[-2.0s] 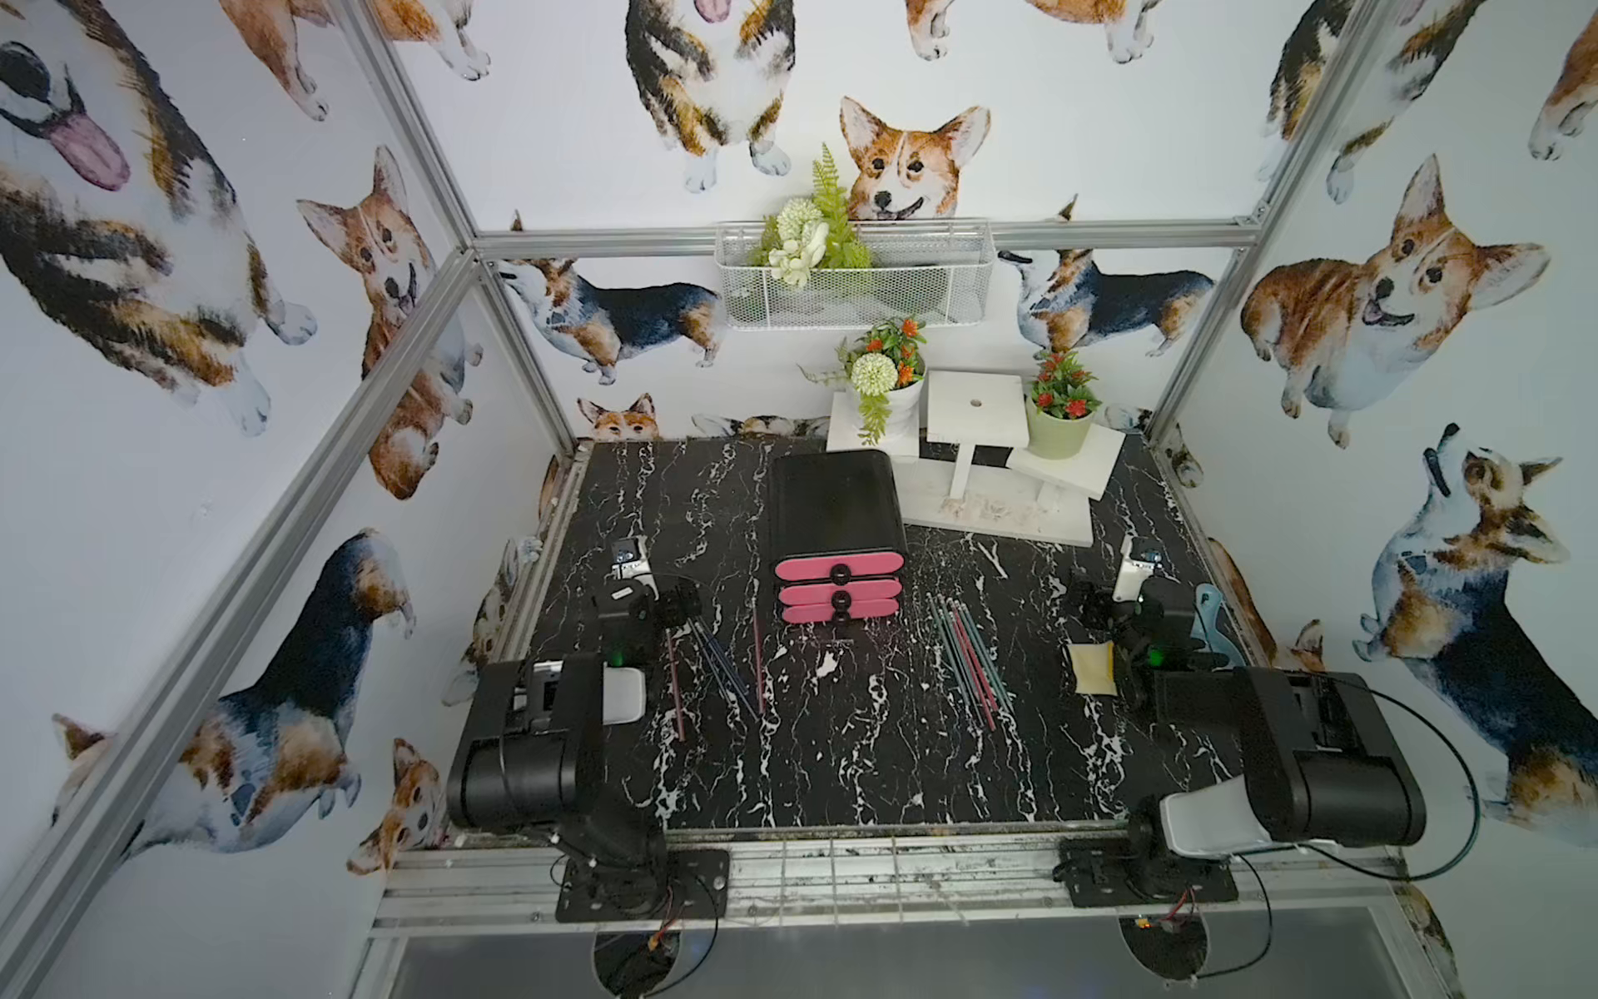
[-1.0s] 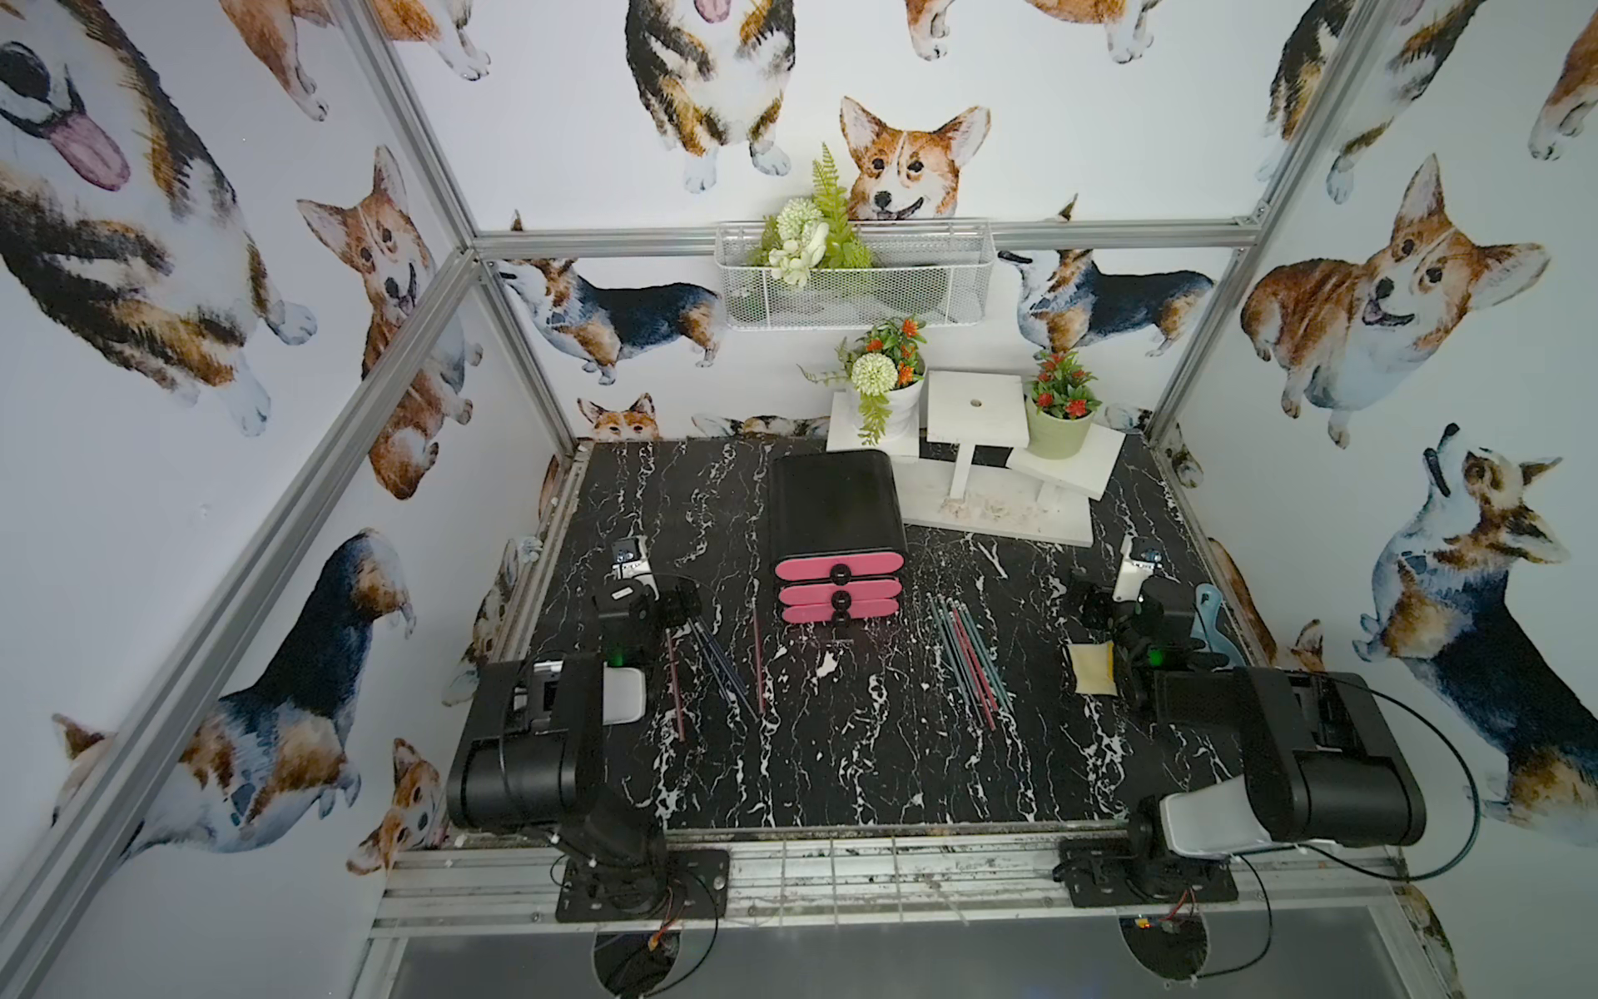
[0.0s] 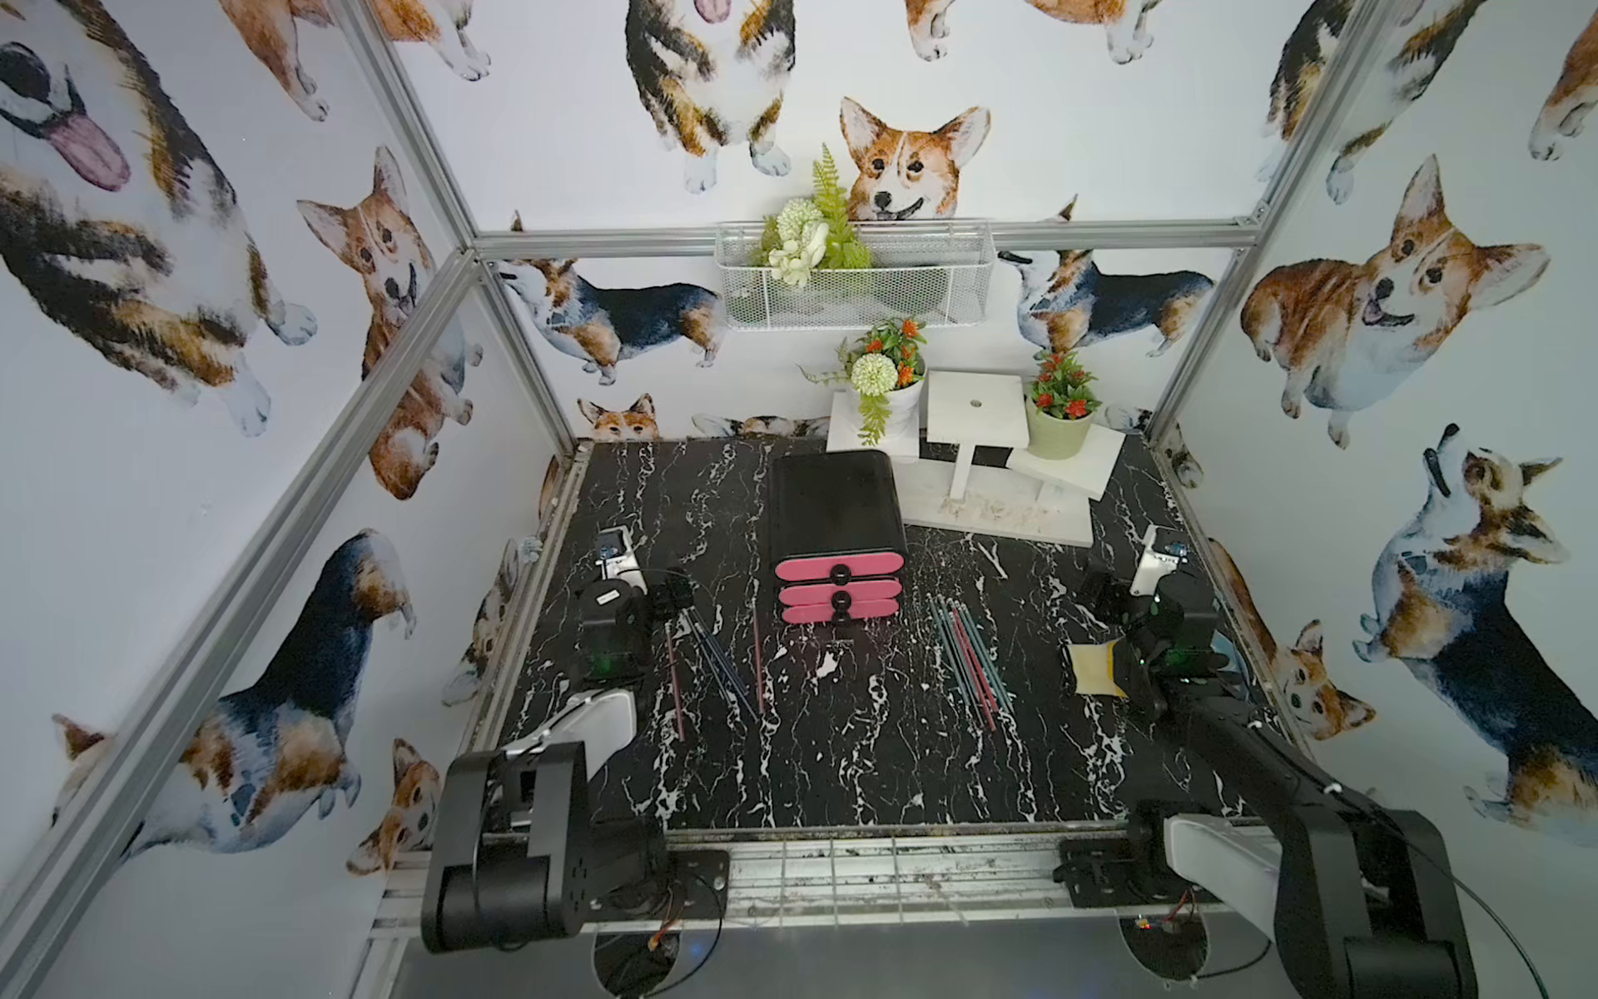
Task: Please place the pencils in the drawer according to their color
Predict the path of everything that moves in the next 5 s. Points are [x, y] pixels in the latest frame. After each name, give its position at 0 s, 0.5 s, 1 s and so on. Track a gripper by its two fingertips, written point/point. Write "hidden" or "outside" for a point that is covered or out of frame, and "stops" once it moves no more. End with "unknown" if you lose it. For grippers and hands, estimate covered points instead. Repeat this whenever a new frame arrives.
left gripper: [684, 579]/[689, 597] [672, 554]/[684, 574] [664, 527]/[682, 554] [687, 535]/[704, 563] [726, 559]/[741, 586] [756, 556]/[768, 581] stops
right gripper: [1081, 599]/[1091, 579] [1054, 617]/[1061, 594] [964, 639]/[971, 614] [878, 623]/[890, 604] [826, 597]/[845, 590] [826, 586]/[851, 581] [826, 581]/[851, 576] [828, 579]/[850, 574] [834, 577]/[846, 574] [834, 577]/[846, 574] [836, 594]/[849, 592]

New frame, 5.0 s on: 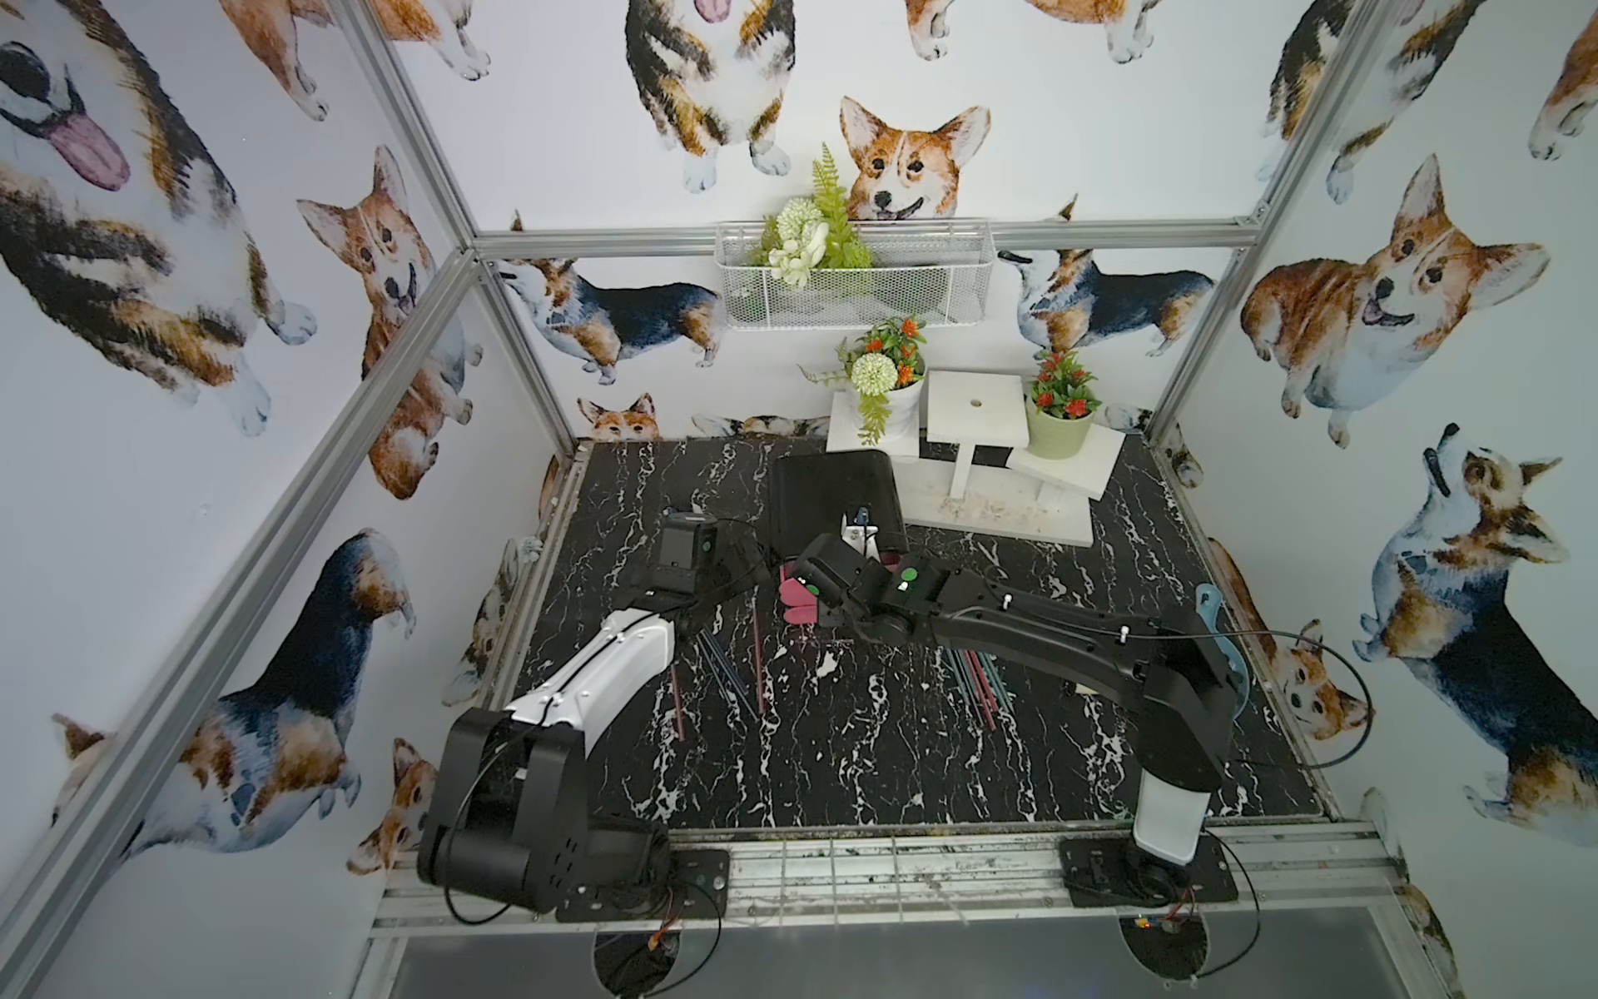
left gripper: [759, 544]/[769, 569] [759, 542]/[769, 569] [759, 542]/[769, 569] [759, 542]/[769, 569] [758, 542]/[768, 569] [755, 542]/[765, 569] [745, 547]/[757, 574] [731, 555]/[745, 581] stops
right gripper: [836, 594]/[849, 592] [844, 622]/[856, 619] [848, 634]/[861, 632] [846, 637]/[865, 634] [851, 643]/[874, 637] [877, 647]/[898, 638] [924, 649]/[945, 640] [978, 653]/[1002, 647] [984, 654]/[1009, 649] [976, 654]/[996, 649] [981, 654]/[991, 652]

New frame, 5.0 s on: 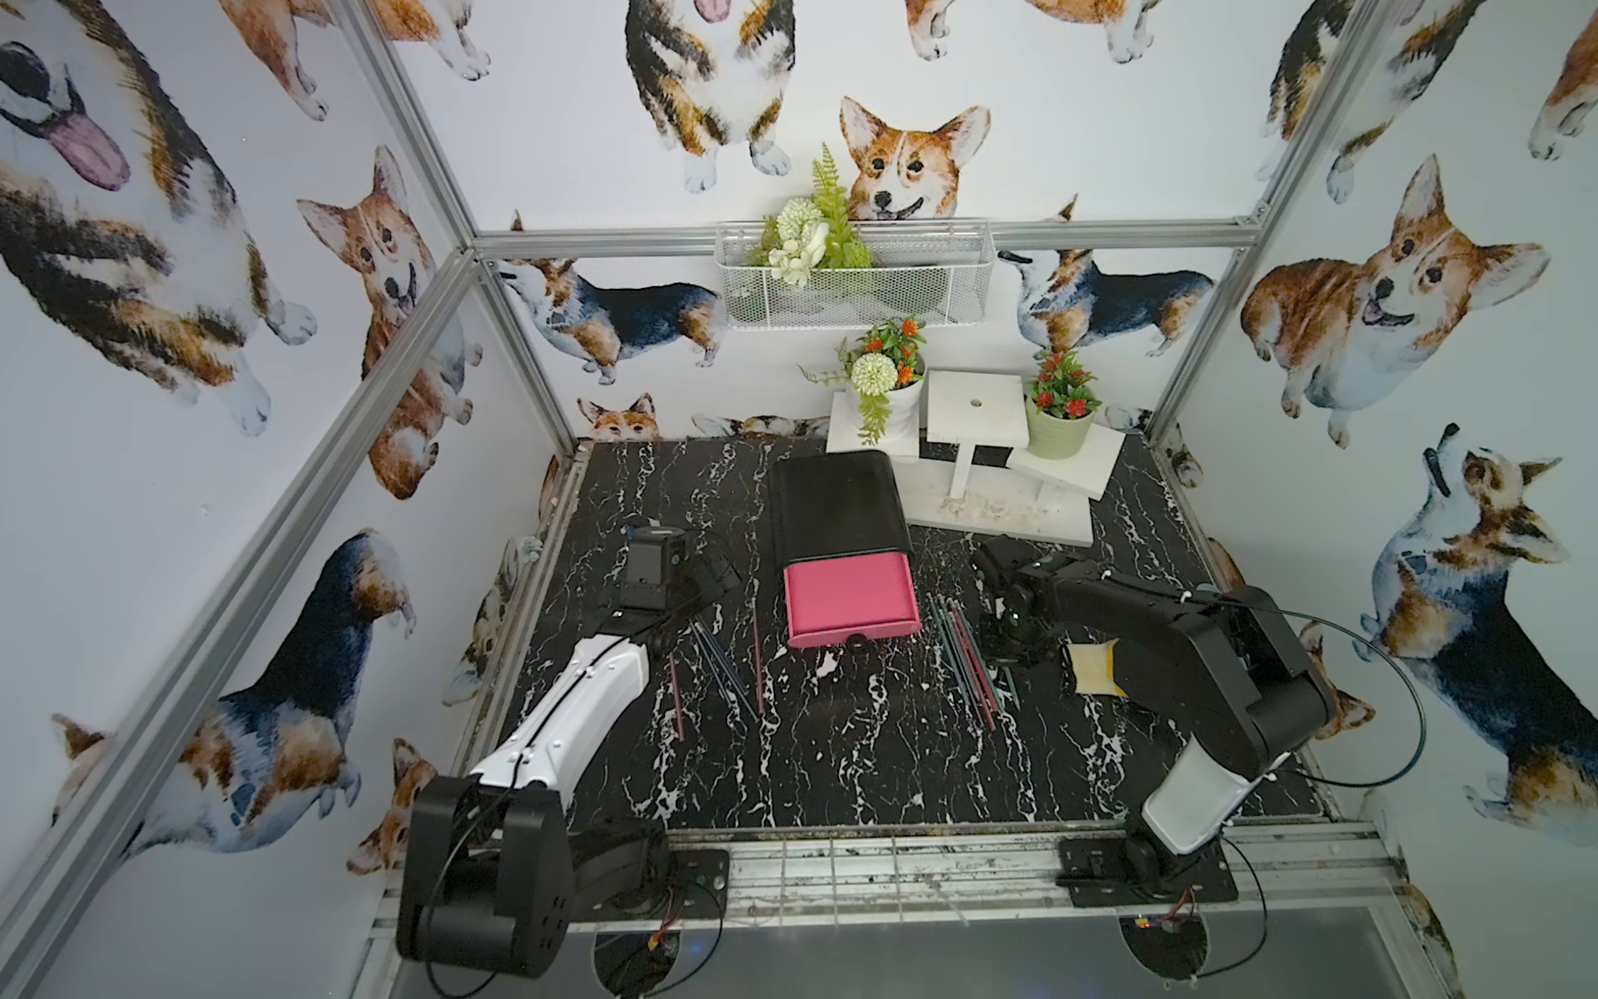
green pencil: [984, 652] [989, 649] [987, 620] [943, 614] [884, 617] [876, 612] [871, 599] stops
right gripper: [981, 654]/[991, 652] [984, 654]/[994, 652] [982, 625]/[992, 620] [939, 619]/[948, 613] [881, 622]/[889, 614] [871, 614]/[879, 607] [866, 599]/[874, 592] [859, 584]/[866, 577] [856, 584]/[863, 576] [861, 588]/[869, 580] [868, 589]/[875, 581]

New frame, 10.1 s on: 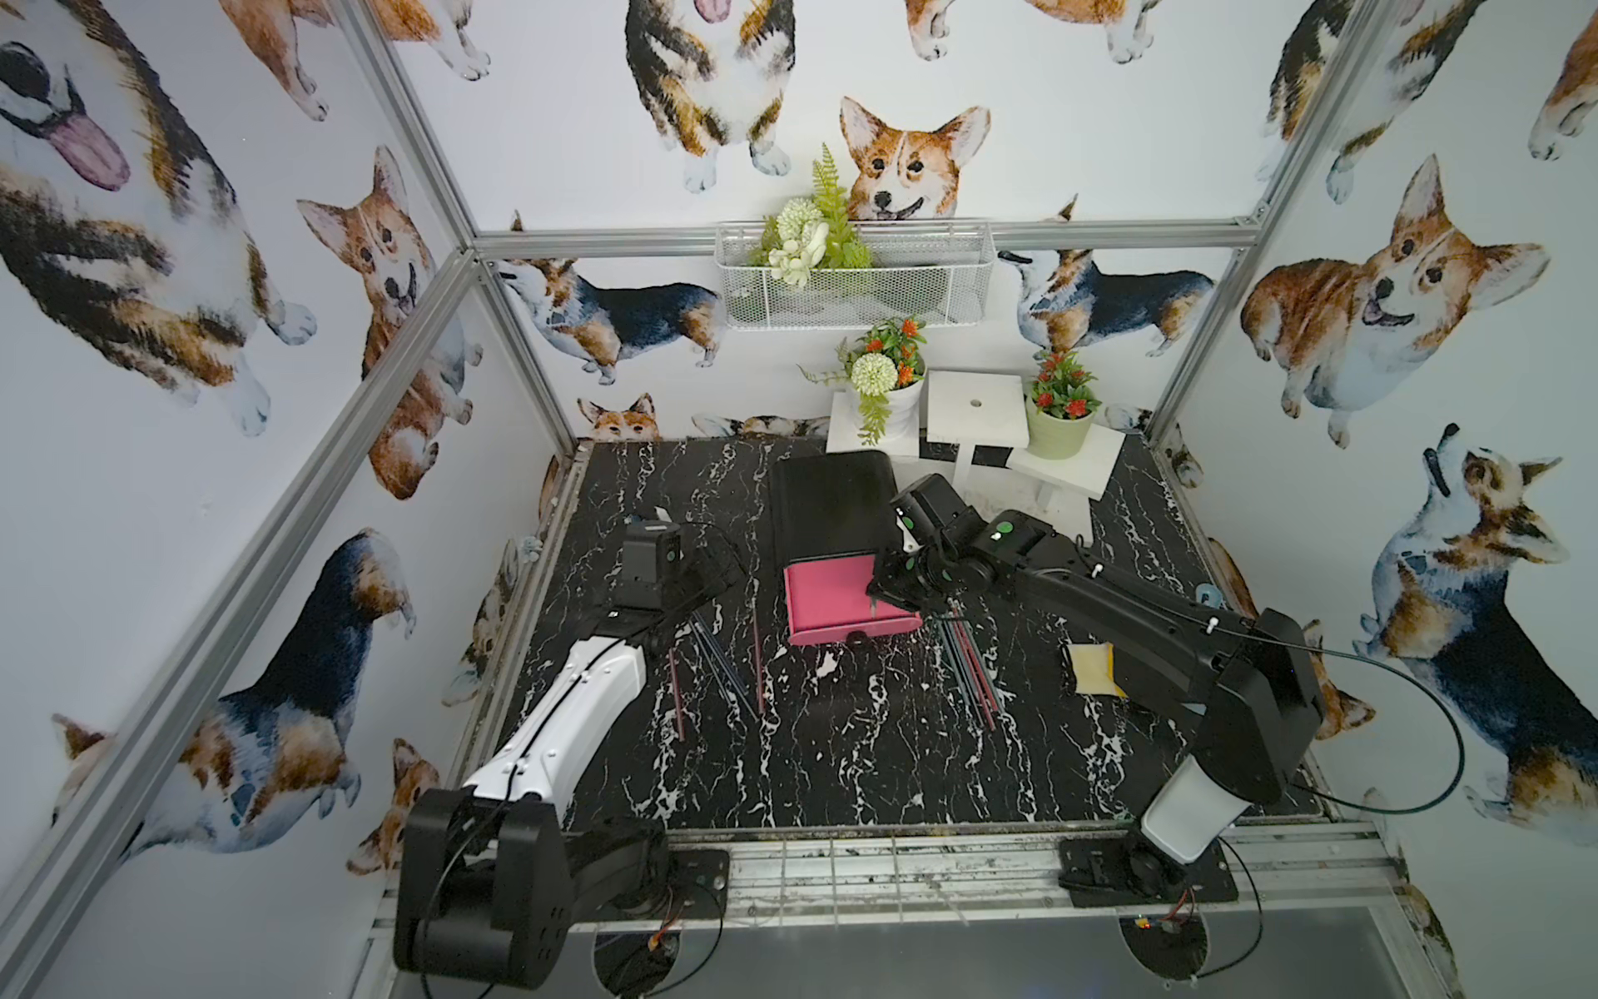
green pencil: [971, 659] [971, 659] [971, 659] [971, 659] [971, 659] [971, 659] [973, 658] [984, 647] [1000, 638] [1011, 649] [1011, 649]
right gripper: [866, 594]/[874, 587] [836, 582]/[859, 572] [851, 579]/[871, 569] [966, 627]/[986, 619] [981, 642]/[1001, 636] [970, 649]/[990, 644] [968, 650]/[982, 647] [979, 639]/[989, 636] [991, 626]/[1002, 621] [989, 624]/[1007, 618] [992, 628]/[1017, 626]

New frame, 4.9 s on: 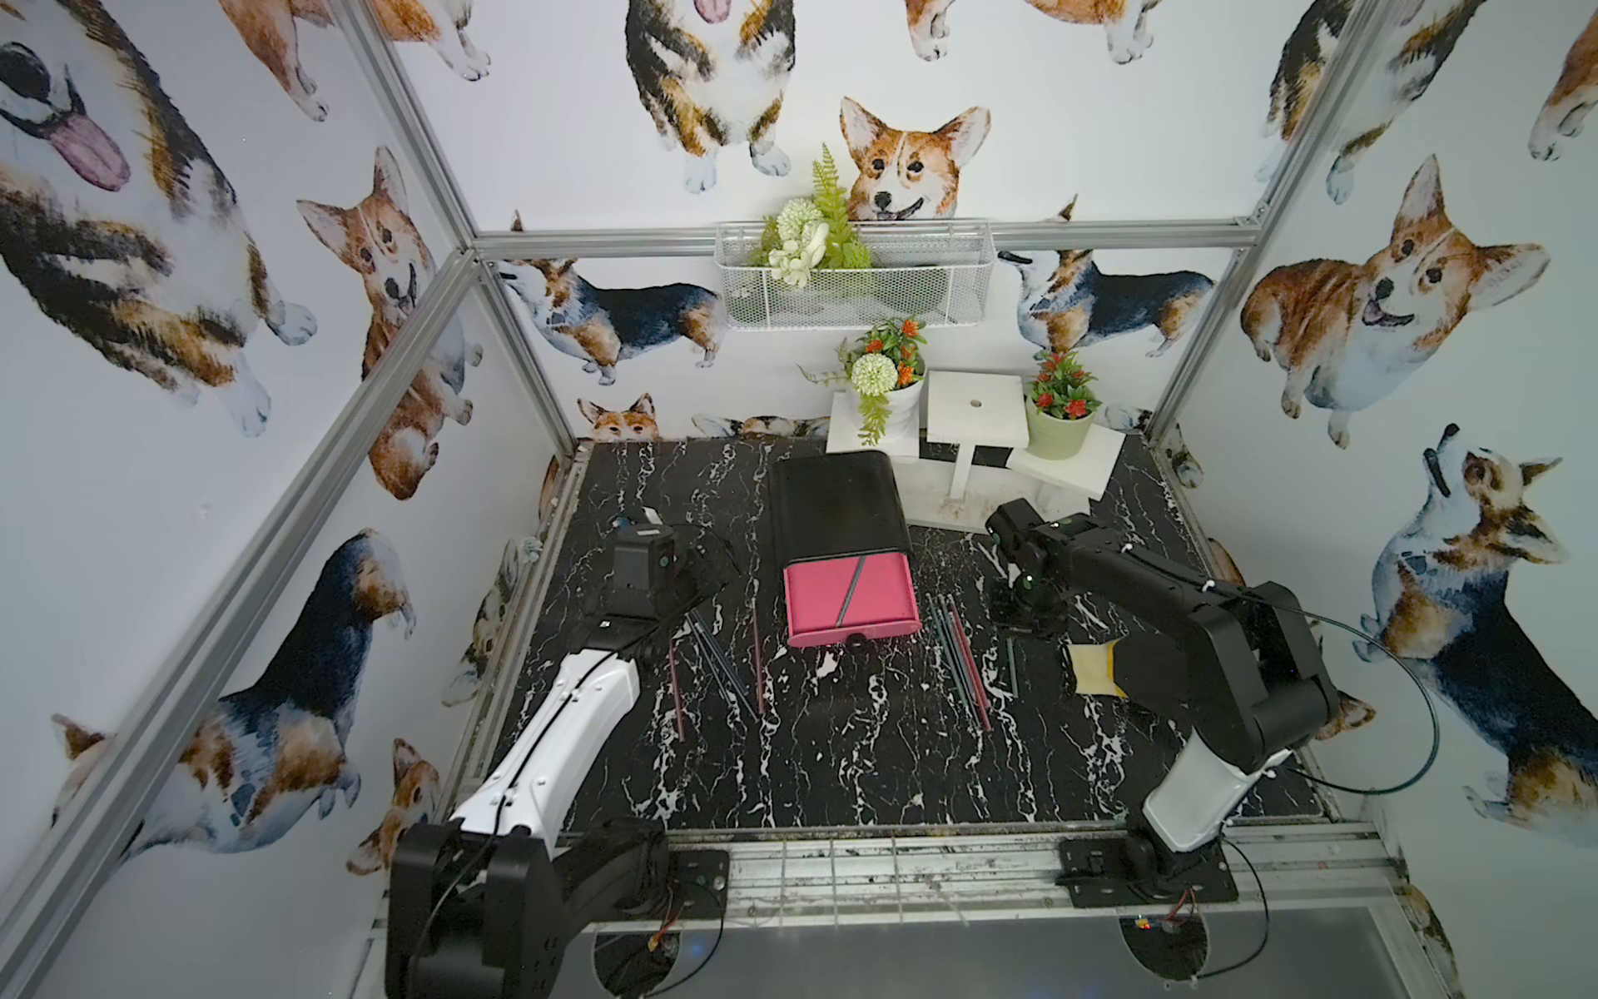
green pencil: [1011, 649] [1011, 649] [1011, 649] [1000, 633] [970, 608] [888, 619] [760, 697] [684, 757] stops
right gripper: [991, 624]/[1016, 622] [995, 639]/[1020, 636] [1001, 645]/[1017, 643] [993, 633]/[1003, 629] [965, 612]/[975, 606] [883, 628]/[893, 621] [860, 628]/[870, 621] [881, 618]/[892, 611] [957, 635]/[976, 630] [986, 649]/[1009, 644] [964, 657]/[986, 652]

